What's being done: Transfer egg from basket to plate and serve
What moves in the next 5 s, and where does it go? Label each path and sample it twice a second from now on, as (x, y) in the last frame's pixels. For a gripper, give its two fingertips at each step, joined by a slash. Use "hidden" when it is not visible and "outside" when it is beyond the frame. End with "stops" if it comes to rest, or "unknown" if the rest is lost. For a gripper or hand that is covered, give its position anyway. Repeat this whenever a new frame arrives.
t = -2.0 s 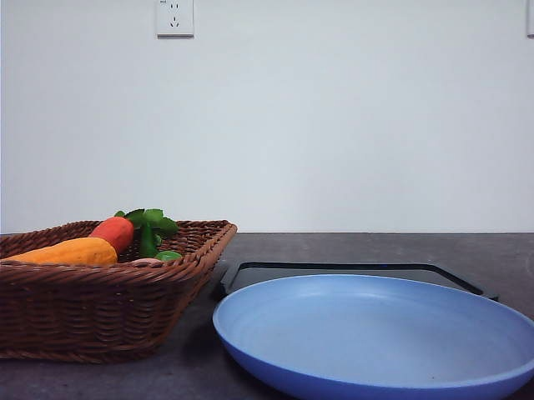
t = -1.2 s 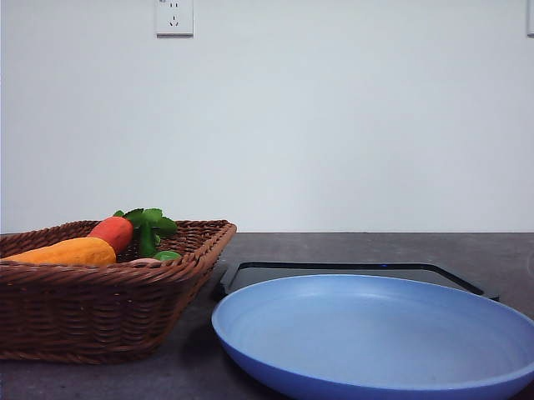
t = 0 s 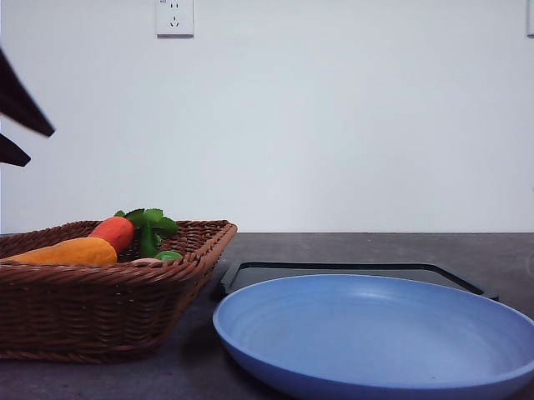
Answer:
blue plate: (379, 338) (379, 338) (398, 304) (416, 269) (431, 242) (444, 221) (444, 221) (444, 221) (432, 232) (421, 243) (417, 252)
brown egg: (146, 280) (146, 280) (146, 280) (146, 280) (146, 280) (146, 280) (142, 281) (132, 280) (231, 192) (330, 105) (379, 208)
left gripper: (53, 133)/(28, 162) (65, 118)/(33, 158) (90, 123)/(50, 168) (115, 128)/(67, 178) (145, 178)/(89, 215) (179, 257)/(115, 270) (169, 282)/(103, 288) (159, 283)/(115, 285) (263, 192)/(211, 206) (367, 100)/(307, 127) (423, 218)/(357, 218)

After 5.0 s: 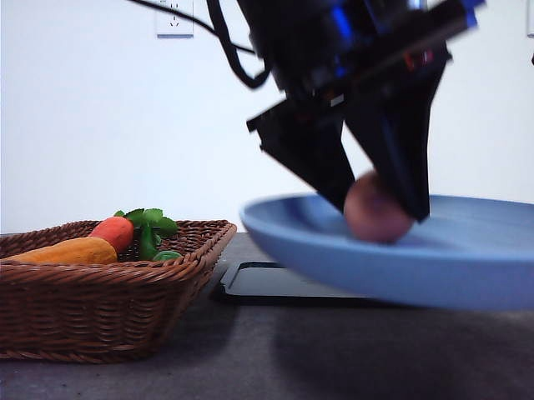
blue plate: (417, 252) (414, 271) (400, 266) (380, 261) (360, 269) (356, 271) stops
brown egg: (379, 208) (387, 232) (357, 239) (321, 244) (297, 255) (292, 258) stops
left gripper: (423, 218)/(357, 218) (411, 172)/(340, 183) outside outside outside outside (65, 10)/(57, 7) (38, 97)/(33, 100) outside outside outside
right gripper: outside (532, 268)/(532, 300) (501, 261)/(512, 283) (460, 259)/(480, 274) (426, 265)/(451, 278) (462, 204)/(479, 213) (478, 124)/(485, 129) (481, 115)/(485, 120) (483, 123)/(486, 128) (485, 130)/(489, 137) (487, 138)/(491, 145)

